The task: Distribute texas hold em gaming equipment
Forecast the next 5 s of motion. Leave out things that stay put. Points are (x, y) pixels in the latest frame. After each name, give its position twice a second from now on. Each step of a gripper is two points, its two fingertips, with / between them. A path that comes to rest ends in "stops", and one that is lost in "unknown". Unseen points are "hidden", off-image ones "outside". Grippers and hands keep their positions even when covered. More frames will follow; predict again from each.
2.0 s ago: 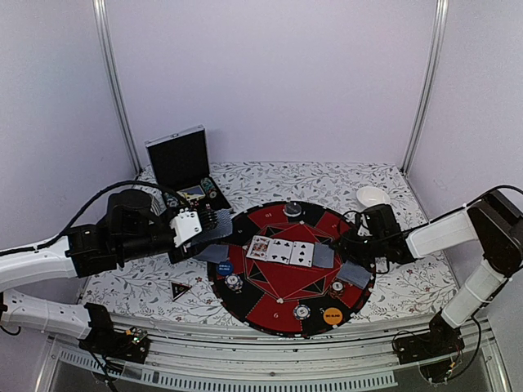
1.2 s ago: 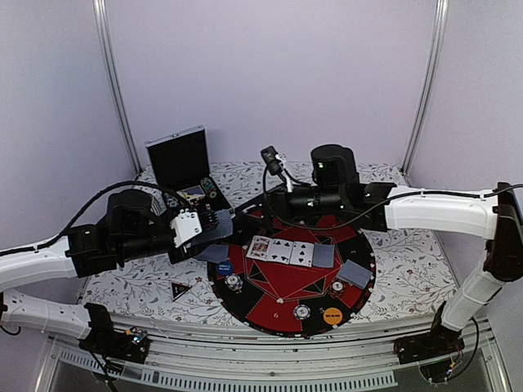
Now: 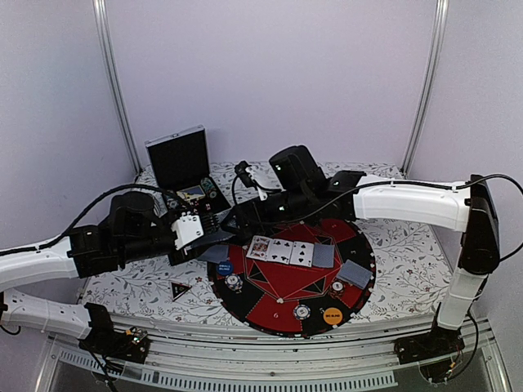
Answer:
blue-backed playing card: (214, 233) (216, 229) (221, 225) (236, 211) (305, 207) (356, 224) (361, 251) (355, 250) (349, 249) stops
robot's right gripper: (223, 226)/(249, 214) (222, 224)/(239, 215) (230, 219)/(231, 218) (240, 210)/(240, 210) (320, 176)/(321, 176) (371, 235)/(371, 235) (369, 252)/(369, 252) (361, 249)/(362, 251) (354, 248)/(355, 252) (349, 249)/(350, 254) (348, 253)/(348, 253)

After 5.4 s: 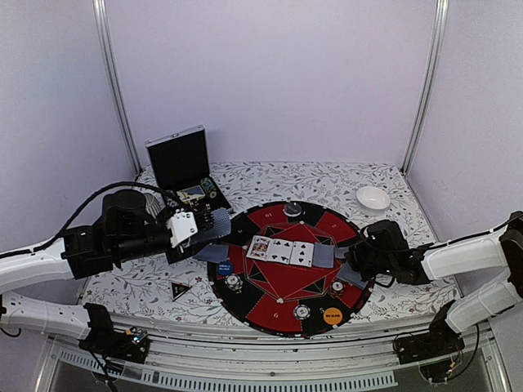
blue-backed card deck: (208, 226) (208, 226) (208, 226) (208, 226) (208, 226) (211, 227) (190, 232) (168, 243) (165, 256) stops
robot's left gripper: (207, 217)/(214, 240) (206, 216)/(214, 239) (206, 216)/(213, 239) (206, 216)/(213, 239) (206, 216)/(214, 239) (208, 219)/(216, 241) (181, 225)/(196, 236) (157, 250)/(173, 251) (154, 260)/(180, 257) (161, 247)/(193, 245) (161, 285)/(194, 283)
robot's right gripper: (346, 254)/(346, 255) (347, 256)/(348, 257) (344, 248)/(349, 263) (350, 244)/(356, 264) (361, 208)/(371, 226) (324, 197)/(339, 202) (310, 210)/(325, 212) (315, 205)/(328, 205) (312, 210)/(325, 209) (283, 224)/(298, 220) (283, 229)/(299, 225)

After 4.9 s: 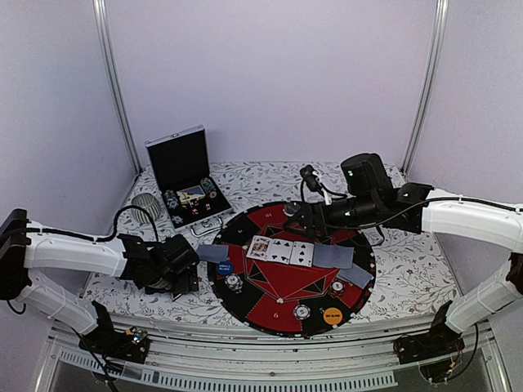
black triangular all-in marker: (179, 290) (179, 290) hidden hidden hidden hidden hidden hidden hidden hidden (252, 306)
robot's left gripper: (162, 284)/(194, 282) (165, 287)/(196, 283) (167, 291)/(196, 286) (169, 292)/(195, 289) (169, 292)/(191, 288) (169, 291)/(189, 288) (195, 276)/(217, 281) (253, 302)/(267, 320) (247, 296)/(266, 317) (244, 272)/(270, 297) (121, 201)/(152, 195)
robot's right gripper: (283, 228)/(298, 224) (286, 231)/(302, 226) (287, 230)/(303, 225) (288, 228)/(304, 223) (290, 226)/(305, 221) (290, 225)/(306, 221) (290, 225)/(306, 221) (299, 215)/(315, 209) (301, 214)/(317, 208) (315, 201)/(338, 196) (405, 201)/(429, 208)

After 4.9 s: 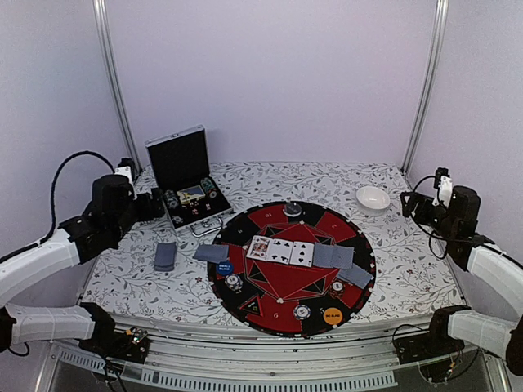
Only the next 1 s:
robot's left gripper: (130, 197)/(162, 193) (93, 218)/(122, 207) (99, 218)/(128, 212)
robot's right gripper: (401, 194)/(425, 201) (406, 210)/(432, 215) (396, 203)/(421, 201)

